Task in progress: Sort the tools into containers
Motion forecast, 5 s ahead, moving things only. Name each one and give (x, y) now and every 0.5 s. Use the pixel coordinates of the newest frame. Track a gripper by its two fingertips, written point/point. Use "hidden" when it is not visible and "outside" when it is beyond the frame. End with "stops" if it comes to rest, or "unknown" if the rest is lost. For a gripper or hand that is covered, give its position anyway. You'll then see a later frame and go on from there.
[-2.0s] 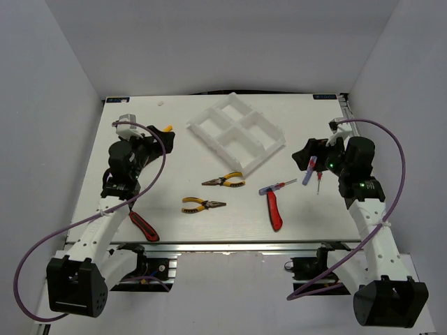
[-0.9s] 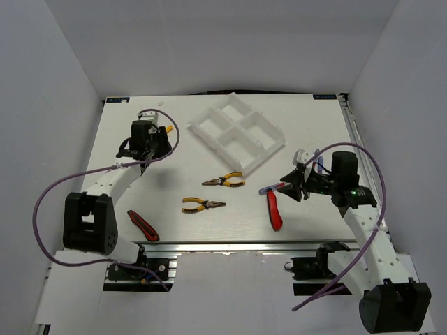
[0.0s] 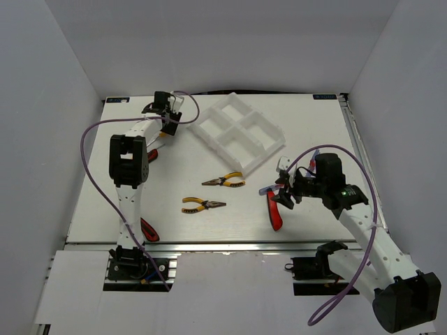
yellow screwdriver: (159, 137) (156, 140) (164, 117) (189, 102) (203, 108) (206, 109) (207, 118) (208, 128) stops
robot's left gripper: (162, 129)/(172, 132) (160, 131)/(162, 131) (163, 113)/(165, 114) (191, 88)/(193, 87) (198, 102)/(200, 101) (199, 101)/(203, 99) (192, 101)/(200, 98) (174, 100)/(174, 100) (135, 154)/(142, 144) (130, 158)/(135, 148) (133, 163)/(138, 154)
robot's right gripper: (270, 198)/(275, 183) (270, 198)/(275, 182) (270, 198)/(275, 182) (269, 199)/(273, 183) (268, 200)/(272, 184) (268, 200)/(272, 184) (268, 201)/(272, 184) (267, 202)/(271, 185) (263, 204)/(267, 188) stops

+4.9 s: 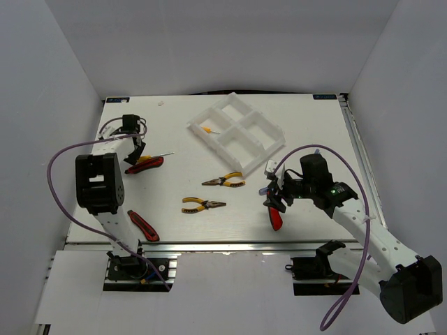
yellow screwdriver: (152, 157) (152, 157) (152, 156) (161, 144) (171, 131) (204, 119) (209, 115) (205, 117) (207, 123) (211, 126) (211, 126)
robot's left gripper: (132, 162)/(137, 152) (134, 160)/(139, 151) (138, 159)/(142, 151) (144, 152)/(145, 149) (165, 128)/(166, 126) (200, 102)/(201, 100) (209, 110)/(210, 108) (202, 105)/(204, 104) (200, 111)/(201, 109) (199, 113)/(205, 108) (186, 119)/(186, 119)

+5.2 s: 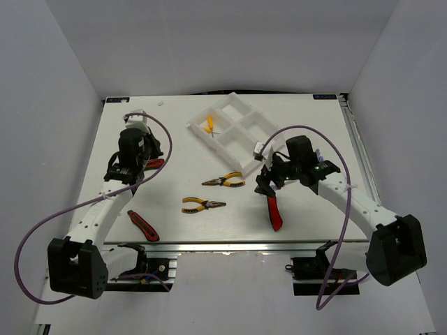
red utility knife: (275, 211) (275, 211) (275, 211) (275, 211) (277, 212) (275, 201) (259, 160) (241, 146) (238, 152) stops
robot's left gripper: (158, 142)/(158, 142) (143, 148)/(161, 139) (133, 151)/(153, 139) (132, 150)/(152, 139) (132, 150)/(152, 138) (132, 150)/(152, 138) (130, 150)/(151, 140) (128, 150)/(149, 140) (140, 148)/(140, 148) (135, 166)/(147, 149) (140, 170)/(147, 154)
robot's right gripper: (255, 190)/(261, 171) (265, 196)/(280, 184) (266, 208)/(281, 197) (264, 212)/(277, 202) (268, 210)/(274, 205) (264, 194)/(270, 188) (243, 136)/(248, 131) (233, 138)/(238, 134) (232, 140)/(240, 128) (254, 183)/(253, 166) (254, 188)/(253, 171)

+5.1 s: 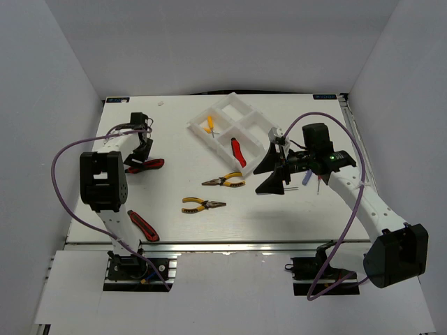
red and black utility knife: (145, 166) (145, 165) (145, 164) (145, 164) (146, 162) (148, 158) (167, 148) (218, 132) (237, 137) (238, 138) (242, 144)
robot's left gripper: (141, 168)/(146, 153) (140, 165)/(145, 152) (140, 165)/(145, 150) (140, 168)/(146, 153) (142, 169)/(147, 155) (140, 165)/(143, 158) (164, 142)/(168, 135) (224, 133)/(230, 131) (236, 137)/(242, 135) (235, 134)/(244, 131) (227, 130)/(231, 129)
robot's right gripper: (255, 189)/(253, 172) (255, 189)/(254, 173) (256, 189)/(254, 172) (256, 189)/(254, 173) (256, 189)/(254, 172) (256, 188)/(255, 172) (257, 187)/(256, 171) (258, 183)/(259, 167) (259, 182)/(260, 166) (259, 182)/(260, 166) (255, 184)/(257, 168)

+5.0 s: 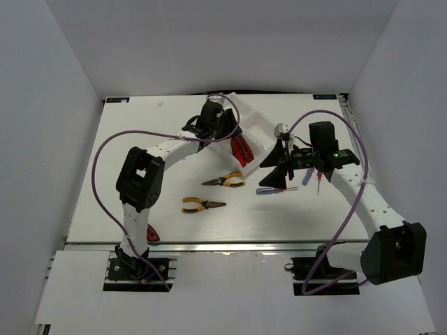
red and black utility knife: (143, 226) (143, 226) (143, 226) (143, 226) (143, 226) (148, 222) (154, 210) (156, 192) (198, 161) (243, 136) (241, 140)
robot's left gripper: (231, 133)/(241, 131) (176, 130)/(176, 130) (121, 150)/(136, 145) (117, 152)/(132, 147) (111, 154)/(126, 148) (110, 154)/(125, 148) (112, 155)/(127, 149) (112, 155)/(128, 148) (146, 151)/(163, 148) (165, 157)/(181, 157) (171, 159)/(187, 160)
robot's right gripper: (258, 182)/(259, 166) (218, 205)/(218, 196) (157, 227)/(164, 210) (137, 230)/(149, 213) (140, 233)/(150, 215) (152, 225)/(157, 214) (165, 214)/(169, 206) (163, 194)/(167, 188) (218, 151)/(225, 146) (246, 147)/(253, 144) (242, 144)/(250, 141)

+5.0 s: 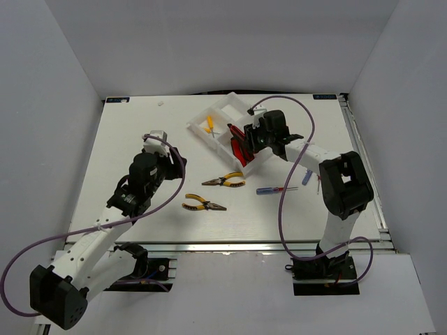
red and black utility knife: (241, 140) (238, 142) (236, 147) stops
blue and red screwdriver: (276, 190) (276, 190) (276, 190) (276, 190) (276, 190) (276, 190) (276, 190) (271, 160) (272, 129) (266, 126) (261, 135)
robot's left gripper: (170, 158)/(186, 159) (172, 159)/(187, 160) (173, 160)/(188, 161) (196, 166)/(196, 166) (193, 161)/(200, 162) (181, 158)/(189, 159) (179, 157)/(187, 158) (178, 156)/(187, 158) (175, 156)/(184, 157) (172, 155)/(182, 157) (171, 154)/(181, 156)
robot's right gripper: (244, 144)/(251, 141) (240, 145)/(248, 142) (236, 148)/(249, 141) (258, 180)/(257, 164) (272, 207)/(268, 189) (270, 198)/(267, 182) (269, 193)/(268, 185) (263, 163)/(263, 160) (266, 121)/(268, 119) (260, 121)/(263, 119) (270, 112)/(286, 104)

